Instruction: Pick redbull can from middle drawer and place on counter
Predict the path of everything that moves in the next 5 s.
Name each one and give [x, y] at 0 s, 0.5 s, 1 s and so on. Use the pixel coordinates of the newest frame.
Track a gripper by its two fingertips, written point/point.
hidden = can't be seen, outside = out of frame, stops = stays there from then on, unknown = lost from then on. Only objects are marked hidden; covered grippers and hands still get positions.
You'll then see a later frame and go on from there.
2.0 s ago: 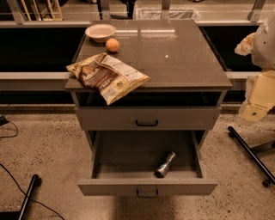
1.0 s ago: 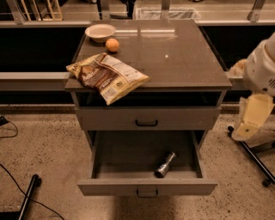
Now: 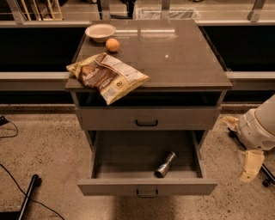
robot gripper with yellow fingers: [220, 120]/[241, 180] [207, 118]/[231, 173] [200, 115]/[227, 168] [194, 114]/[224, 165] [182, 113]/[208, 158] [180, 119]/[203, 161] [176, 122]/[199, 163] [168, 139]/[196, 172] [163, 150]/[189, 175] [158, 158]/[181, 176] [154, 165]/[173, 176]

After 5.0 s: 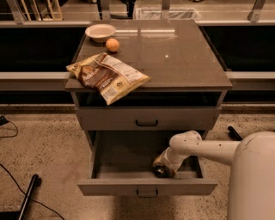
silver Red Bull can: [165, 164] [166, 161] [175, 155] [186, 146] [193, 130] [195, 113] [185, 93] [187, 78] [185, 71] [181, 67] [175, 65]
robot gripper with yellow fingers: [154, 165]/[173, 176] [156, 163]/[171, 172] [166, 156]/[177, 168] [179, 146]/[187, 158] [186, 132]/[193, 141] [188, 117]/[194, 124] [175, 98]/[184, 107] [176, 84]/[190, 94] [174, 75]/[189, 85] [169, 69]/[185, 79] [164, 64]/[179, 76]

